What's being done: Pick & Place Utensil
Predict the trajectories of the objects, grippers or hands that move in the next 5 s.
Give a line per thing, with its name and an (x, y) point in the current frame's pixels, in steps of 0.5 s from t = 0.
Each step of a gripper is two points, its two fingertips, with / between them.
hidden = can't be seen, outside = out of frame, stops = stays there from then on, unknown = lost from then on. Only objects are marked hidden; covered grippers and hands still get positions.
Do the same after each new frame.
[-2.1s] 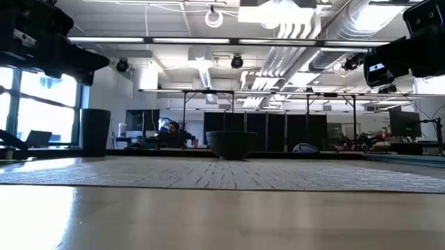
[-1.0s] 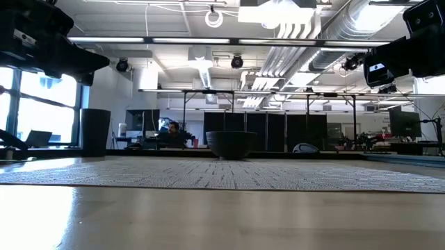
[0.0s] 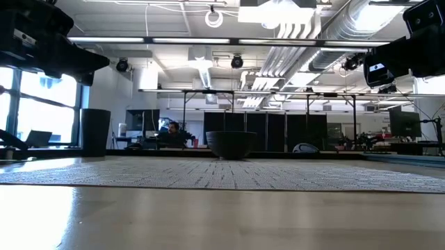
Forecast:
robot's right gripper: (374, 54)/(373, 54) (374, 54)/(373, 54) (366, 44)/(366, 44) (349, 32)/(349, 32) (323, 42)/(323, 42) (259, 68)/(261, 69) (219, 105)/(225, 105) (213, 129)/(218, 129) (217, 134)/(222, 133) stops

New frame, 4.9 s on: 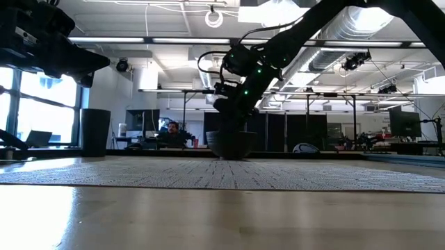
black bowl: (232, 144) (234, 144) (227, 133) (220, 112) (214, 90) (202, 116) (229, 126) (226, 131) (222, 137) stops
robot's right gripper: (219, 135)/(221, 135) (220, 134)/(220, 134) (211, 123)/(211, 123) (203, 83)/(204, 83) (199, 70)/(199, 70) (183, 96)/(184, 96) (206, 108)/(207, 109) (204, 114)/(205, 114) (195, 118)/(195, 118) (198, 122)/(199, 121) (192, 106)/(200, 106)

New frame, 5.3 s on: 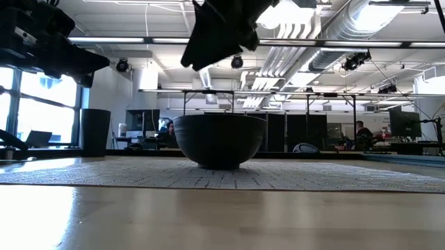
robot's left gripper: (108, 64)/(108, 64) (108, 64)/(108, 64) (112, 50)/(112, 50) (120, 61)/(120, 61) (120, 70)/(121, 63) (116, 66)/(128, 60) (105, 69)/(129, 65) (78, 106)/(109, 108) (70, 122)/(102, 126) (70, 132)/(102, 133) (77, 135)/(108, 136)
robot's right gripper: (184, 65)/(194, 68) (165, 59)/(177, 63) (157, 50)/(168, 55) (151, 38)/(164, 46) (150, 37)/(163, 43) (156, 43)/(169, 47) stops

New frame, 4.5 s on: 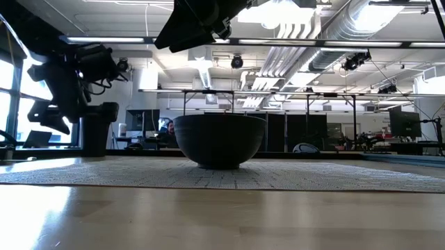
tall black cup: (95, 133) (95, 133) (95, 133) (96, 133) (101, 133) (122, 116) (140, 97) (121, 92) (110, 109) (105, 123) (108, 121)
robot's left gripper: (70, 132)/(102, 133) (77, 135)/(108, 136) (81, 136)/(111, 136) (82, 131)/(111, 131) (87, 131)/(112, 131) (116, 115)/(138, 114) (144, 94)/(155, 92) (131, 98)/(128, 93) (127, 98)/(116, 88) (130, 94)/(118, 84) (130, 93)/(117, 82)
robot's right gripper: (157, 46)/(171, 49) (157, 46)/(171, 49) (159, 48)/(172, 51) (157, 46)/(170, 51) (158, 47)/(170, 51) (184, 53)/(192, 50) (185, 54)/(194, 52) (155, 54)/(169, 55) (118, 58)/(139, 70) (99, 78)/(120, 89) (105, 64)/(127, 77)

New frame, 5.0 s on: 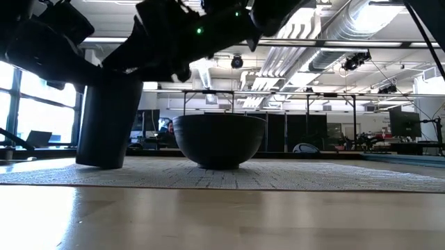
tall black cup: (108, 121) (102, 119) (102, 119) (102, 119) (102, 118) (103, 118) (133, 92) (210, 60) (275, 78) (305, 89) (305, 103)
robot's left gripper: (130, 93)/(117, 82) (134, 83)/(118, 72) (130, 43)/(114, 26) (74, 93)/(53, 80) (77, 118)/(66, 112) (87, 108)/(80, 101) (81, 110)/(69, 102) (79, 111)/(65, 101) (79, 110)/(65, 101) (79, 111)/(66, 101) (83, 107)/(69, 100)
robot's right gripper: (105, 64)/(127, 77) (113, 69)/(134, 79) (123, 81)/(141, 92) (109, 96)/(130, 103) (97, 85)/(118, 96) (86, 85)/(109, 96) (104, 58)/(124, 71) (200, 38)/(216, 38) (260, 66)/(277, 54) (283, 90)/(307, 79) (289, 115)/(313, 105)

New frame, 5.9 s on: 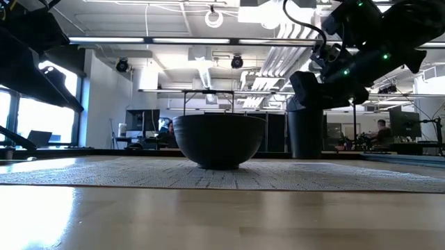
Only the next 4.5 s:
robot's left gripper: (83, 107)/(68, 102) (83, 107)/(68, 102) (83, 107)/(68, 102) (83, 107)/(68, 101) (84, 106)/(69, 100) (84, 106)/(66, 101) (97, 80)/(85, 67) (101, 72)/(90, 51) stops
robot's right gripper: (287, 110)/(309, 109) (287, 114)/(311, 113) (296, 117)/(318, 118) (323, 128)/(342, 129) (374, 118)/(390, 122) outside outside outside stops

